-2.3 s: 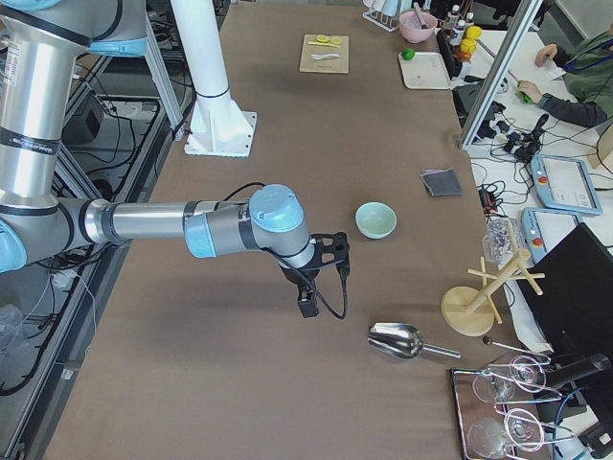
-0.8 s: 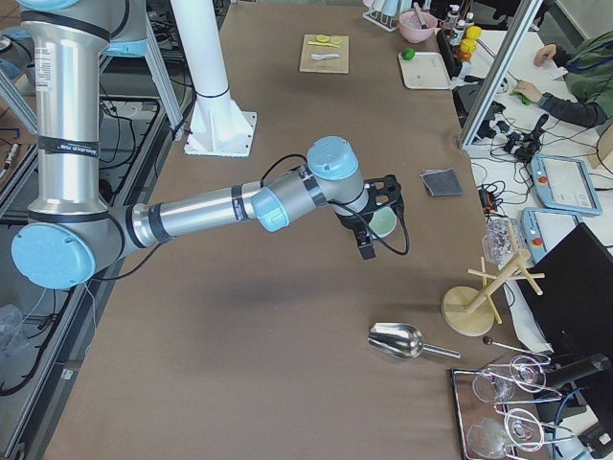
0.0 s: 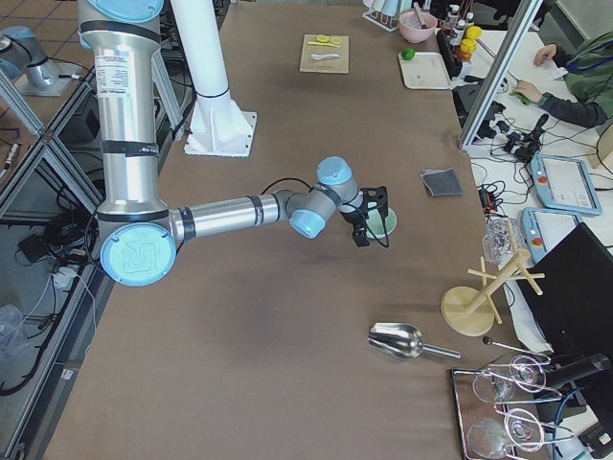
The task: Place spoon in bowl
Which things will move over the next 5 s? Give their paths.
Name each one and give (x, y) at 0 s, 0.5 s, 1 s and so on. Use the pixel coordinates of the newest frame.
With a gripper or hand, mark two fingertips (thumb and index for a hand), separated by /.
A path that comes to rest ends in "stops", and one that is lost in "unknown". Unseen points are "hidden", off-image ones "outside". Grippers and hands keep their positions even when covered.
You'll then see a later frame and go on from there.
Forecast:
light green bowl: (376, 220) (376, 213) (376, 205) (363, 174) (349, 138) (341, 126) (339, 130) stops
left gripper: (363, 245)/(360, 237) (365, 235)/(363, 229) (367, 225)/(366, 221) (357, 193)/(356, 188) (343, 155)/(342, 149) (352, 146)/(351, 140) (374, 157)/(373, 149) (380, 186)/(378, 178) (378, 223)/(376, 214) (376, 261)/(374, 250) (357, 291)/(355, 280)
right gripper: outside outside outside outside outside outside (345, 44)/(344, 39) (342, 48)/(341, 43) (338, 53)/(337, 48) (334, 58)/(333, 53) (336, 59)/(335, 56)
hand on the right: (547, 58)/(538, 65) (553, 61)/(545, 66) (558, 64)/(551, 66) (559, 63)/(552, 65) (559, 62)/(552, 63) (558, 61)/(551, 63) (558, 61)/(551, 63) (567, 49)/(565, 50) (581, 32)/(584, 31) (595, 15)/(604, 12) (587, 25)/(595, 20)

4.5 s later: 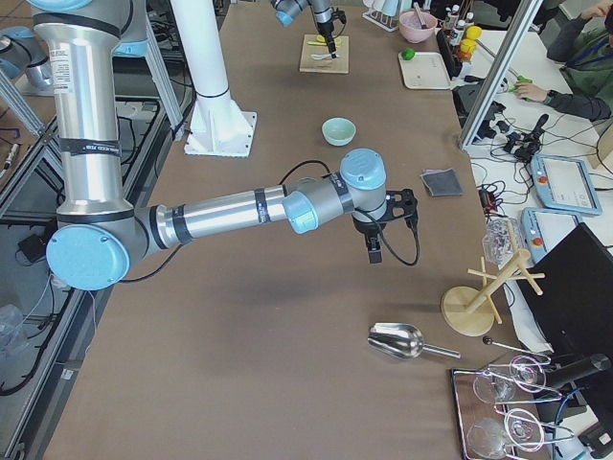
white spoon: (324, 57) (325, 58) (341, 72) (342, 97) (342, 117) (347, 127) stops
left gripper: (375, 263)/(374, 252) (356, 292)/(354, 281) (344, 306)/(343, 295) (340, 314)/(339, 303) (338, 319)/(336, 307) (336, 320)/(334, 309) (335, 321)/(333, 310) (331, 324)/(330, 313) (324, 330)/(323, 319) (317, 337)/(316, 325) (311, 346)/(310, 334)
right gripper: (334, 58)/(333, 54) (336, 59)/(335, 56) (351, 73)/(351, 69) (353, 97)/(353, 93) (349, 109)/(348, 105) (343, 102)/(342, 98) (346, 71)/(345, 66) (348, 53)/(347, 48) outside outside outside
hand on the right: (596, 14)/(605, 11) (587, 26)/(595, 20) stops

